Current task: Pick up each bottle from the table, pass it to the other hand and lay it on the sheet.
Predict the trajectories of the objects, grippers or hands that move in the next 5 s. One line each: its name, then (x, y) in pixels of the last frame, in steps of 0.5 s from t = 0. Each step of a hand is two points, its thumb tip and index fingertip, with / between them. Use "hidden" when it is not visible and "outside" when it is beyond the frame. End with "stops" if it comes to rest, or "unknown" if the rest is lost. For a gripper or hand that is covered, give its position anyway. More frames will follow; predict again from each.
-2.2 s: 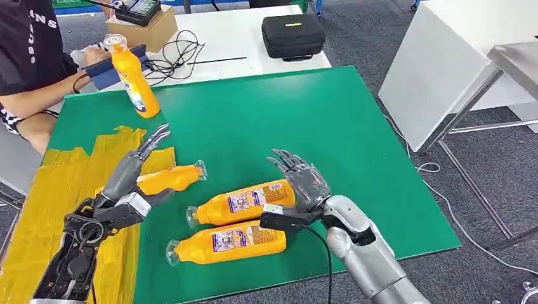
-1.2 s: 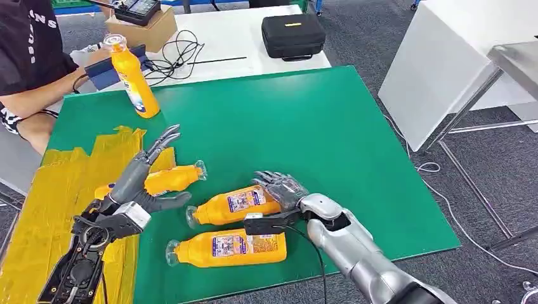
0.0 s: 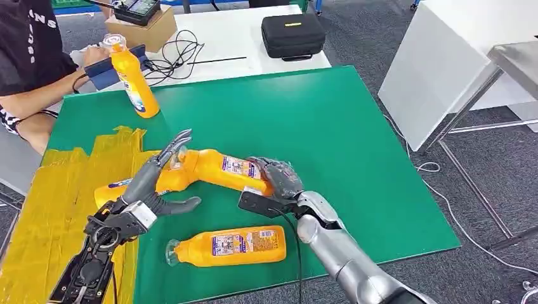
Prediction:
orange detergent bottle: (225, 170) (233, 151) (246, 133) (246, 128) (221, 143) (208, 153) (199, 161) (197, 161) (195, 161) (197, 168) (191, 174)
left robot hand: (200, 200)/(191, 138) (202, 205)/(202, 144) (196, 180)/(198, 141) (197, 169)/(198, 140) (202, 167)/(200, 137) (199, 164)/(200, 130) (194, 162)/(199, 123) (189, 153)/(199, 129) (186, 147)/(199, 133) (182, 148)/(196, 135) (171, 146)/(183, 132)
right robot hand: (250, 193)/(247, 159) (251, 184)/(256, 145) (255, 172)/(270, 130) (252, 169)/(271, 126) (235, 183)/(248, 140) (222, 191)/(233, 148) (211, 197)/(221, 155) (209, 197)/(219, 154) (208, 198)/(218, 154) (212, 198)/(226, 148) (226, 194)/(251, 135)

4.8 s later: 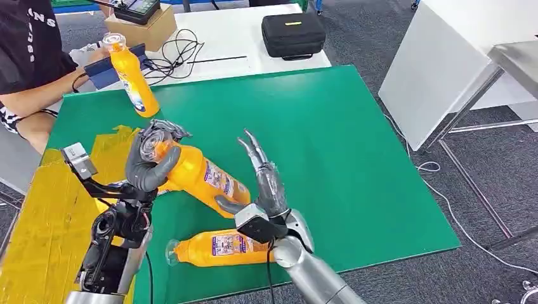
orange detergent bottle: (199, 176) (178, 171) (148, 156) (103, 147) (51, 144) (95, 140) (163, 137) (207, 129) (245, 119) (283, 109) (292, 109)
left robot hand: (177, 149)/(191, 135) (161, 142)/(171, 127) (131, 126)/(127, 111) (112, 126)/(103, 102) (101, 136)/(96, 97) (129, 152)/(127, 109) (166, 169)/(167, 125) (174, 168)/(166, 128) (174, 162)/(155, 128) (175, 157)/(145, 128) (148, 141)/(121, 118)
right robot hand: (216, 198)/(238, 139) (240, 188)/(271, 129) (251, 184)/(287, 127) (256, 184)/(295, 128) (258, 185)/(299, 131) (258, 186)/(299, 132) (257, 186)/(298, 133) (254, 190)/(288, 136) (250, 195)/(276, 140) (245, 199)/(264, 144) (243, 217)/(240, 165)
human hand on the left: (103, 51)/(113, 54) (101, 48)/(112, 52) (101, 48)/(112, 52) (101, 49)/(112, 53) (102, 50)/(113, 54) (102, 50)/(112, 53) (102, 50)/(112, 53) (90, 54)/(100, 60) (76, 59)/(85, 68) (62, 64)/(71, 76) (102, 164)/(115, 162)

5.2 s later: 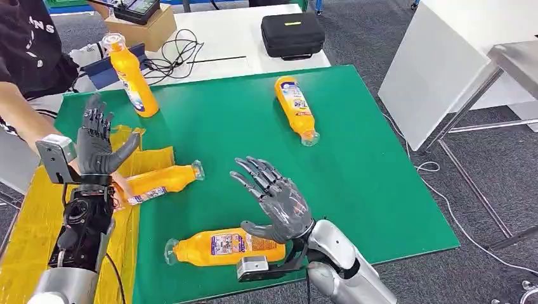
orange detergent bottle: (296, 109) (290, 110) (292, 110) (287, 109) (283, 108) (206, 86) (80, 49) (28, 70) (39, 89) stops
orange detergent bottle: (230, 246) (230, 246) (230, 246) (228, 246) (227, 245) (220, 244) (209, 242) (203, 232) (202, 226) (225, 188) (300, 134)
orange detergent bottle: (148, 185) (100, 129) (82, 85) stops
left robot hand: (137, 135)/(112, 114) (132, 137)/(106, 116) (127, 144)/(98, 118) (127, 143)/(99, 119) (128, 143)/(99, 119) (129, 142)/(102, 118) (132, 140)/(106, 116) (132, 139)/(106, 116) (132, 140)/(106, 117) (131, 146)/(99, 123) (163, 158)/(127, 120)
right robot hand: (242, 224)/(230, 173) (248, 245)/(229, 191) (262, 268)/(237, 212) (269, 263)/(245, 210) (275, 258)/(253, 209) (261, 256)/(241, 210) (235, 256)/(215, 214) (220, 251)/(202, 213) (219, 247)/(202, 210) (243, 215)/(235, 175) (298, 168)/(319, 133)
human hand on the left: (118, 204)/(133, 196) (79, 140)/(95, 133) (82, 105)/(96, 118) (74, 113)/(84, 125) (66, 120)/(72, 131) (52, 96)/(60, 108) (34, 50)/(48, 66) (38, 77)/(52, 88) (29, 99)/(35, 109) (39, 107)/(46, 118) (43, 108)/(52, 118)
human hand on the right: outside outside outside outside (262, 96)/(284, 85) outside outside (69, 47)/(83, 55) (82, 40)/(93, 45) (82, 55)/(93, 60) (90, 47)/(103, 45)

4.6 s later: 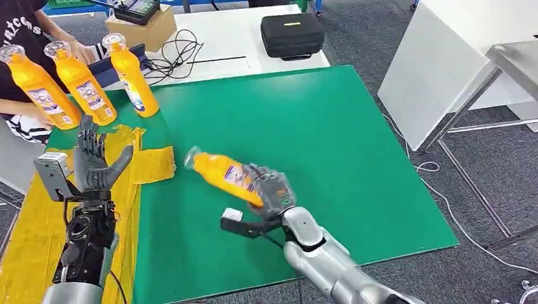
orange detergent bottle: (230, 178) (317, 123) (325, 116) (322, 114) (274, 129) (226, 144) (226, 148) (236, 145) (247, 140) (238, 136) (216, 167)
left robot hand: (131, 147)/(97, 124) (171, 160)/(134, 118) (193, 171)/(175, 129) (211, 178)/(207, 137) (209, 169)/(203, 134) (207, 160)/(199, 130) (205, 165)/(199, 134) (207, 169)/(207, 134) (212, 174)/(217, 132) (212, 172)/(214, 131) (213, 166)/(207, 124)
right robot hand: (249, 207)/(244, 166) (310, 159)/(338, 124) (309, 153)/(343, 121) (302, 151)/(338, 119) (267, 168)/(294, 129) (232, 184)/(249, 139) (232, 186)/(249, 141) (242, 182)/(259, 140) (251, 176)/(269, 136) (240, 175)/(259, 132) (216, 209)/(237, 165)
human hand on the right: (82, 59)/(92, 64) (92, 45)/(105, 40) (92, 51)/(104, 48) (91, 55)/(103, 54) (90, 55)/(103, 53) (89, 54)/(103, 52) (89, 53)/(103, 51) (89, 51)/(103, 50) (90, 48)/(100, 47) (96, 53)/(108, 49) (99, 50)/(111, 49)

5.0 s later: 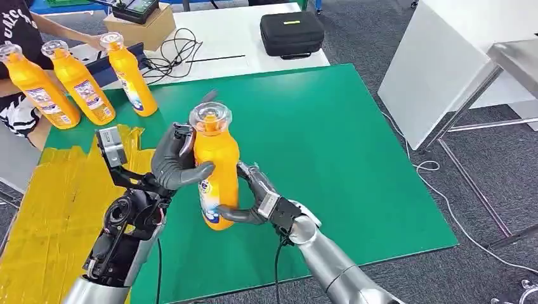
orange detergent bottle: (216, 167) (218, 173) (221, 170) (226, 162) (227, 155) (221, 153) (215, 150) (213, 148) (206, 147) (201, 146) (176, 139)
left robot hand: (213, 166)/(207, 124) (216, 168)/(221, 110) (219, 169)/(223, 112) (220, 171)/(221, 116) (218, 172)/(217, 115) (216, 171)/(211, 112) (222, 172)/(208, 109) (230, 173)/(210, 107) (225, 171)/(206, 116) (220, 170)/(201, 124) (200, 160)/(172, 120)
right robot hand: (216, 209)/(237, 165) (217, 209)/(243, 167) (218, 204)/(247, 165) (219, 196)/(251, 161) (217, 190)/(252, 156) (212, 188)/(244, 155) (210, 190)/(237, 153) (210, 191)/(235, 151) (206, 191)/(228, 149) (204, 190)/(223, 146) (211, 189)/(231, 134)

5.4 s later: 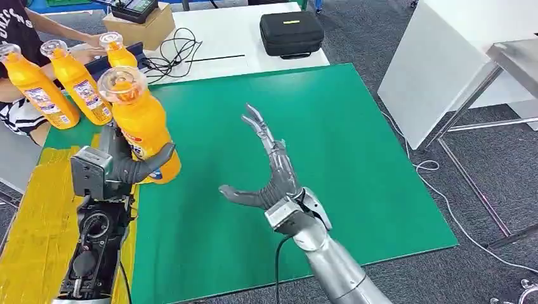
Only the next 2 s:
orange detergent bottle: (144, 129) (126, 130) (137, 131) (120, 151) (89, 172)
left robot hand: (173, 145)/(134, 113) (154, 144)/(113, 107) (156, 149)/(141, 102) (141, 163)/(138, 124) (115, 179)/(109, 147)
right robot hand: (220, 189)/(243, 118) (256, 202)/(289, 126) (280, 199)/(305, 122) (290, 195)/(315, 117) (290, 191)/(313, 114)

